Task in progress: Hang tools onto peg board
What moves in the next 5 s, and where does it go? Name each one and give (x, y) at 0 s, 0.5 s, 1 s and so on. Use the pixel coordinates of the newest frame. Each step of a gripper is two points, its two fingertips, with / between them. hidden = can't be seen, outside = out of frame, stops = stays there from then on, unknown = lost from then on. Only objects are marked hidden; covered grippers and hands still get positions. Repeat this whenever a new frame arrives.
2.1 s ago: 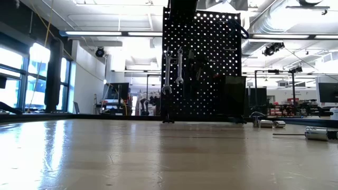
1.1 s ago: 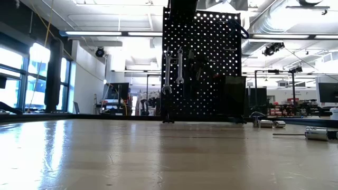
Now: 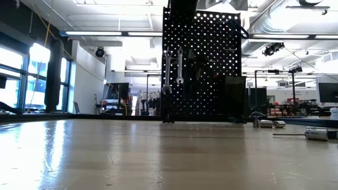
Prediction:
robot's left gripper: outside outside outside outside outside outside outside outside (178, 4)/(180, 2) (180, 1)/outside outside

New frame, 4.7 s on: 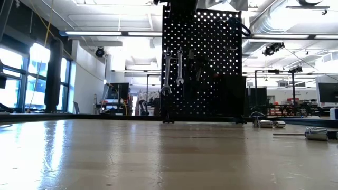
small chrome socket: (279, 125) (279, 125) (279, 125) (279, 125) (279, 125) (279, 125) (279, 125) (279, 125) (279, 125) (279, 125) (295, 126)
robot's left gripper: outside outside outside outside outside outside (178, 32)/(176, 26) (165, 57)/(163, 53) (174, 81)/(174, 79) (178, 91)/(177, 89) (178, 90)/(178, 88)
robot's right gripper: outside outside outside outside outside outside (267, 56)/(265, 63) (258, 97)/(261, 98) (256, 115)/(261, 113) (253, 124)/(257, 122) (250, 124)/(251, 124)

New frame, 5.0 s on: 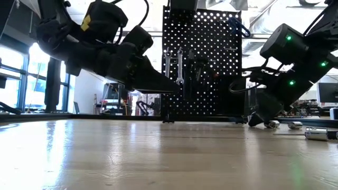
small chrome socket: (252, 120) (249, 115) (228, 85) (210, 54) (209, 47) (210, 46) (208, 42) (200, 30) (194, 21) hidden hidden
small chrome socket: (295, 126) (320, 127) hidden hidden hidden hidden hidden hidden hidden hidden hidden
small chrome socket: hidden (279, 125) (289, 125) (301, 125) (319, 126) hidden hidden hidden hidden hidden hidden
robot's left gripper: (178, 90)/(178, 88) (179, 90)/(179, 89) (182, 79)/(181, 83) (196, 57)/(196, 65) (204, 40)/(206, 51) (213, 38)/(213, 50) (212, 43)/(212, 50) (210, 42)/(210, 49) (189, 10)/(190, 15) outside outside
robot's right gripper: (250, 124)/(251, 124) (247, 121)/(248, 121) (226, 94)/(226, 95) (208, 52)/(207, 55) (207, 49)/(206, 52) (207, 47)/(207, 50) (207, 48)/(207, 51) (207, 46)/(207, 53) (218, 39)/(215, 52) (229, 48)/(226, 59) (229, 47)/(227, 57)

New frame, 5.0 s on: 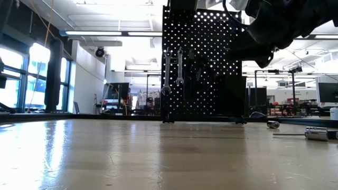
robot's left gripper: outside (179, 1)/outside outside outside outside outside outside outside outside outside outside
robot's right gripper: (229, 47)/(227, 57) (229, 46)/(227, 56) (229, 47)/(227, 56) (236, 56)/(233, 65) (289, 52)/(278, 64) outside outside outside outside outside outside

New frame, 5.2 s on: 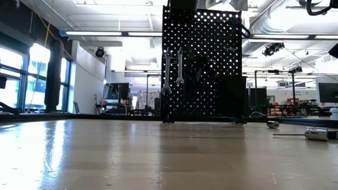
large chrome socket: (316, 134) (316, 134) (316, 134) (316, 134) (316, 134) (316, 134) (319, 134) (330, 136) stops
black-handled screwdriver: (314, 135) (314, 135) (314, 135) (314, 135) (314, 135) (314, 135) (316, 134) (316, 116) (280, 46) hidden hidden
robot's left gripper: outside outside (156, 22)/(153, 17) (193, 48)/(190, 45) (231, 69)/(231, 68) (246, 80)/(247, 81) (244, 84)/(245, 85) (233, 95)/(233, 98) (217, 83)/(215, 84) (205, 75)/(202, 76) (201, 79)/(198, 79)
robot's right gripper: outside outside outside outside outside outside outside (322, 122)/(321, 122) (288, 50)/(288, 50) outside outside

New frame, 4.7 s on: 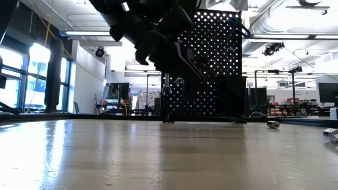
robot's left gripper: (201, 79)/(197, 79) (201, 79)/(198, 79) (201, 79)/(198, 79) (201, 79)/(198, 79) (208, 69)/(205, 67) (240, 54)/(238, 52) (282, 69)/(284, 68) (313, 95)/(327, 95) (312, 115)/(329, 116) (319, 111)/(337, 111) (313, 123)/(330, 125)
robot's right gripper: outside outside outside outside outside outside outside outside/(318, 1) outside outside outside

